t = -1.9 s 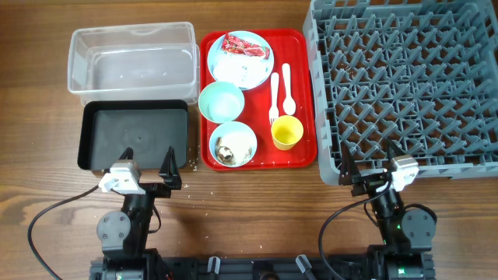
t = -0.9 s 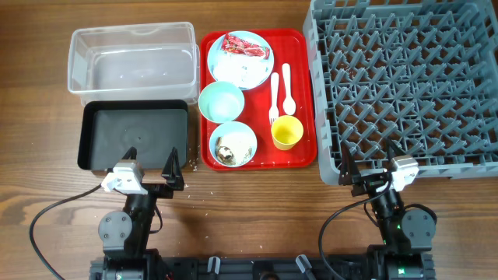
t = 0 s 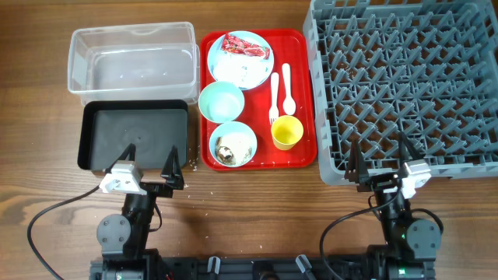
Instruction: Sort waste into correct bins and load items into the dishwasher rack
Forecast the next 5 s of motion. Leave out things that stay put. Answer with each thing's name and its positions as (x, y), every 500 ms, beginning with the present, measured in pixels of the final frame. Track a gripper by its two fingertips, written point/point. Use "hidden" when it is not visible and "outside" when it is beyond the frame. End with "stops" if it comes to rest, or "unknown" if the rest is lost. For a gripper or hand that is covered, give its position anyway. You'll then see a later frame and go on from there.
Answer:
crumpled white napkin: (240, 69) (240, 69) (240, 69) (240, 69) (246, 68) (218, 51) (165, 61) (156, 68) stops
red wrapper: (245, 47) (245, 47) (245, 47) (245, 47) (249, 47) (248, 53) (243, 60) (243, 60) (243, 60) (245, 57) (181, 57)
robot's left gripper: (134, 145)/(174, 147) (123, 106)/(167, 107) (195, 48)/(235, 51) (231, 65)/(263, 70) (247, 74)/(247, 74) (217, 32)/(217, 32) (144, 57)/(175, 48) (211, 23)/(246, 34) (239, 59)/(265, 71) (250, 65)/(250, 65) (176, 41)/(176, 41)
robot's right gripper: (351, 138)/(392, 132) (356, 101)/(400, 93) (335, 99)/(373, 96) (331, 107)/(367, 107) (330, 108)/(365, 108) (330, 108)/(365, 109) (329, 108)/(365, 109) (329, 108)/(364, 110) stops

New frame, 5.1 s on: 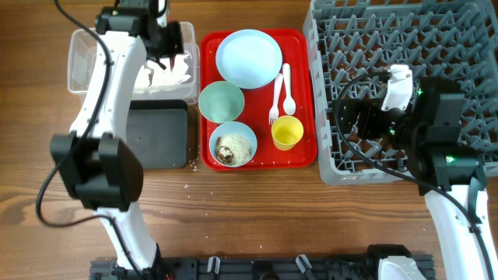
red wrapper: (170, 58) (169, 69) stops
light blue bowl: (233, 144) (233, 144) (233, 144) (233, 144) (236, 143) (197, 140) (155, 130) (144, 118) (142, 116) (145, 115) (150, 110)
rice and food scraps: (233, 149) (233, 149) (233, 149) (233, 149) (236, 148) (195, 145) (149, 141) (139, 145) (134, 145) stops
robot's left gripper: (171, 50)/(175, 50) (175, 68)/(209, 61) (249, 123)/(270, 117) (248, 134)/(254, 131) (260, 135)/(260, 135) (211, 129)/(211, 129) (163, 120)/(163, 120) (135, 107)/(135, 106) (133, 104)/(133, 104) (132, 103)/(132, 103) (133, 99)/(133, 99)

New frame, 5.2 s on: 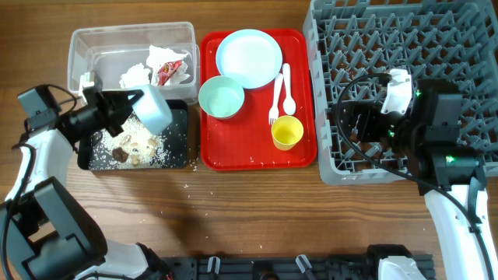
light blue bowl: (152, 108) (160, 100) (240, 129) (224, 138) (230, 138) stops
yellow cup: (286, 132) (286, 132) (286, 132) (286, 132) (286, 132) (286, 132) (283, 120) (269, 101) (268, 102) (267, 103) (321, 100)
robot's left gripper: (143, 94)/(143, 94) (152, 84)/(152, 84) (253, 119)/(253, 119) (244, 139)/(245, 139) (254, 131)/(269, 131) (271, 130)/(281, 132) (261, 98)/(261, 98) (259, 102)/(259, 102) stops
robot's right gripper: (331, 115)/(366, 119) (331, 115)/(366, 119) (331, 114)/(367, 119) (331, 114)/(367, 119) (329, 110)/(363, 118) (328, 111)/(361, 120) (313, 106)/(341, 111) (288, 109)/(296, 97) (272, 118)/(276, 107) (269, 118)/(272, 110) (327, 101)/(334, 104)

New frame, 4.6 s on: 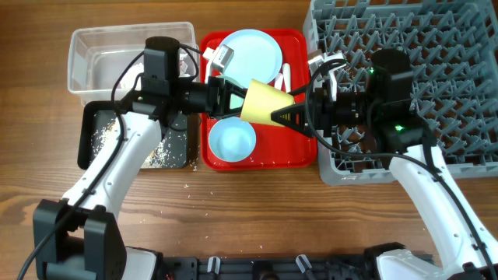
light blue bowl: (232, 139) (232, 139) (232, 139) (232, 139) (232, 139) (234, 138) hidden hidden hidden (353, 22) (335, 44)
yellow cup: (267, 103) (335, 100) (359, 140) (350, 157) (345, 155) stops
robot's left gripper: (259, 104)/(260, 103) (258, 100)/(260, 98) (221, 112)/(228, 109) (212, 113)/(220, 110) (151, 110)/(176, 98) (133, 121)/(168, 103) stops
robot's right gripper: (269, 118)/(272, 110) (333, 112)/(344, 119) (355, 149)/(380, 158) (349, 143)/(383, 154) (270, 117)/(300, 116) (258, 135)/(269, 133) (280, 130)/(280, 130) (384, 27)/(384, 28) (364, 5)/(365, 5) (365, 13)/(365, 13) (315, 27)/(342, 14)

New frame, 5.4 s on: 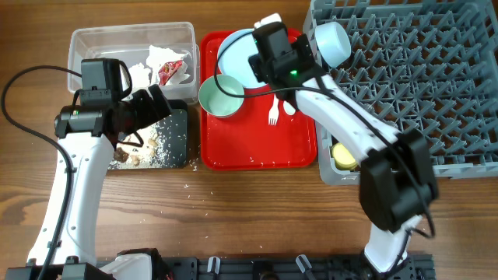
light blue plate: (251, 58) (251, 58) (251, 58) (251, 58) (251, 58) (251, 58) (251, 58) (251, 58) (251, 58) (250, 59) (245, 76)
mint green bowl: (221, 96) (221, 96) (248, 87) hidden hidden hidden (357, 72) (351, 81) (346, 89) (342, 96) (342, 96)
robot's right gripper: (262, 62)/(297, 49) (238, 105)/(253, 110) (250, 115)/(251, 115) (384, 86)/(385, 86) (400, 69)/(400, 69) (388, 66)/(388, 66) (359, 79)/(366, 75) (292, 93)/(331, 80) (246, 61)/(276, 69) (258, 85)/(273, 94) (264, 95)/(266, 96)

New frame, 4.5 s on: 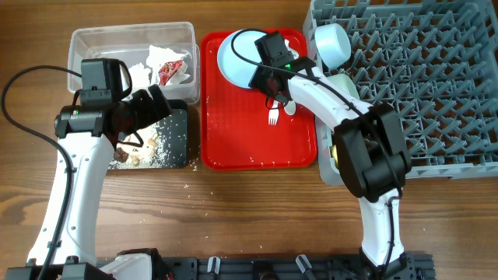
light blue plate: (251, 58) (246, 75) (246, 81) hidden hidden hidden (383, 20) (381, 24) (379, 27) stops
white plastic fork: (276, 100) (276, 100) (276, 100) (276, 100) (276, 100) (276, 100) (276, 100) (276, 100) (276, 100) (277, 100) (284, 92)
robot's right gripper: (258, 84)/(273, 93) (263, 94)/(265, 95) (279, 92)/(279, 92) (392, 36)/(392, 36) (441, 3)/(442, 3) (403, 21)/(404, 21) (365, 41)/(401, 38) (270, 87)/(288, 88) (276, 109)/(286, 111) (276, 107)/(281, 108) (280, 108)/(281, 108)

